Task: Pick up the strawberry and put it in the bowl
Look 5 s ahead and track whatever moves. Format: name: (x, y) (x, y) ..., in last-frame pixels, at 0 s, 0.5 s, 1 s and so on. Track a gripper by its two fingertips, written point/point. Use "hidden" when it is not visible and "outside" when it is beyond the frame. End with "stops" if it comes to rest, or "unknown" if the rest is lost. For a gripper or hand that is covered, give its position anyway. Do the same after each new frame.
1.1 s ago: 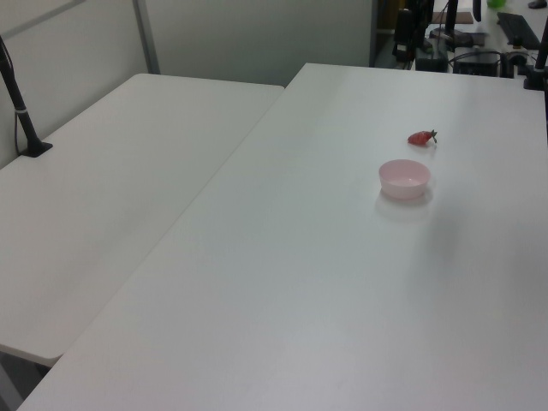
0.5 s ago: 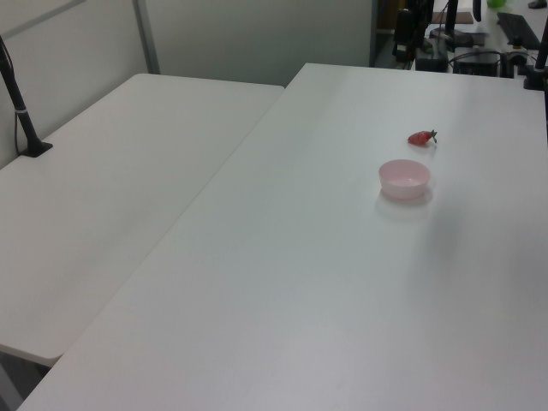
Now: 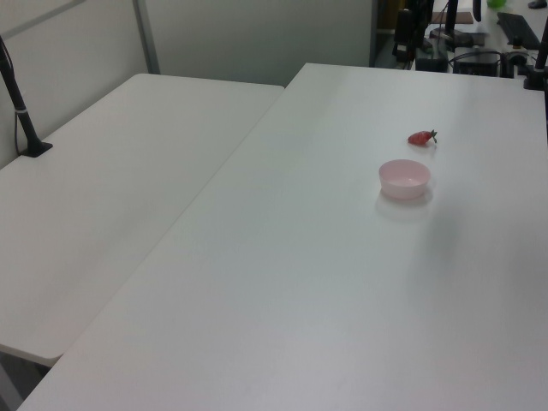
red strawberry: (421, 138) (421, 138) (421, 138) (421, 138) (421, 138) (421, 138) (414, 131) (404, 139) (403, 161) (406, 181) (405, 182)
robot gripper: outside (421, 59)/(433, 43) (420, 112)/(432, 93) (415, 136)/(433, 119) (413, 144)/(430, 128) (414, 146)/(424, 134) (406, 139)/(415, 128) (397, 149)/(405, 134) (395, 173)/(404, 157) (393, 179)/(410, 159) (395, 101)/(417, 82)

